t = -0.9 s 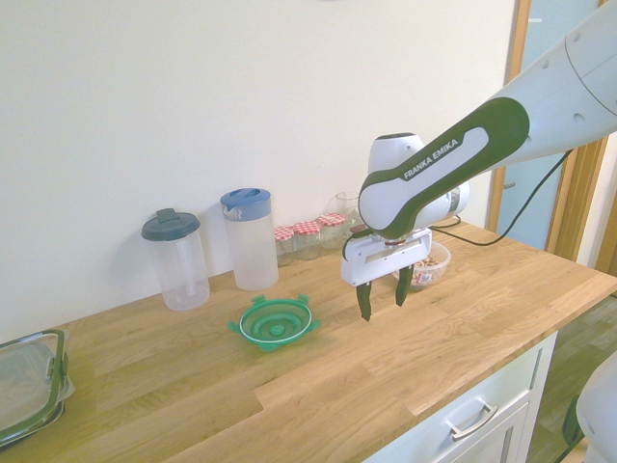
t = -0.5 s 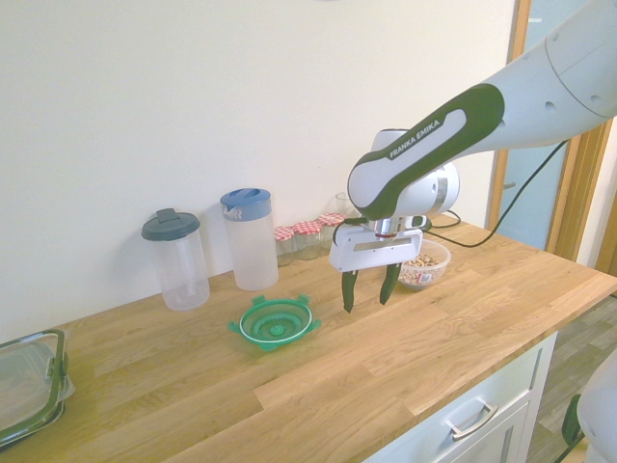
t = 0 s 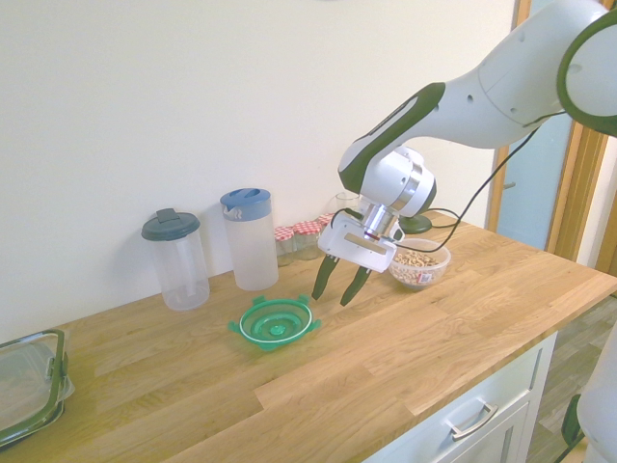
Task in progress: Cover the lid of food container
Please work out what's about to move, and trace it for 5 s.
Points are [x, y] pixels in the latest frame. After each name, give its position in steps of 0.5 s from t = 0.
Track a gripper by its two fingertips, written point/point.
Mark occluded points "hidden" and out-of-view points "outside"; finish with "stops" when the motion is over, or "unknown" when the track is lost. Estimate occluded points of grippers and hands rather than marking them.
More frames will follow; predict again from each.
green round lid: [275, 323] [275, 323] [275, 323] [274, 324] [274, 324] [271, 326] [271, 328] [315, 278] [359, 228] [398, 204] [427, 195]
robot gripper: [315, 299]/[342, 305] [307, 300]/[333, 308] [280, 303]/[307, 312] [266, 305]/[298, 317] [272, 310]/[299, 317] [281, 320]/[296, 322] [287, 323]/[294, 324] [327, 267]/[332, 266] [366, 211]/[371, 208] [401, 187]/[405, 185] [421, 179]/[424, 177]

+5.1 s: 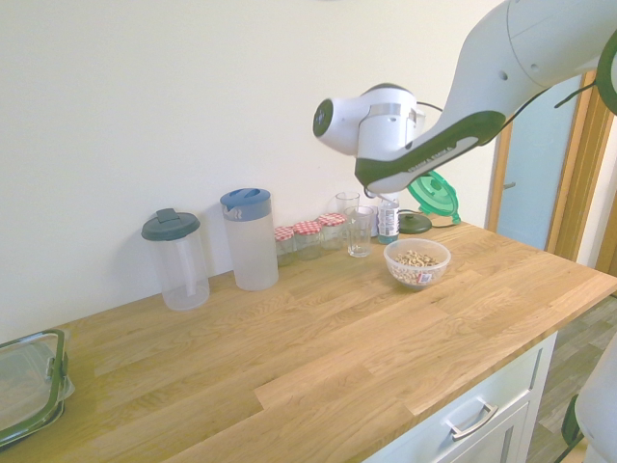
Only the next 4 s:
green round lid: [431, 194] [443, 211] [435, 222] [429, 230] [422, 234] [420, 239] [417, 244] [416, 248] [414, 252]
robot gripper: [423, 178]/[426, 176] [432, 202]/[434, 199] [426, 215]/[428, 211] [420, 225]/[422, 221] [413, 230]/[415, 226] [409, 236]/[416, 222] [404, 249]/[420, 216] stops

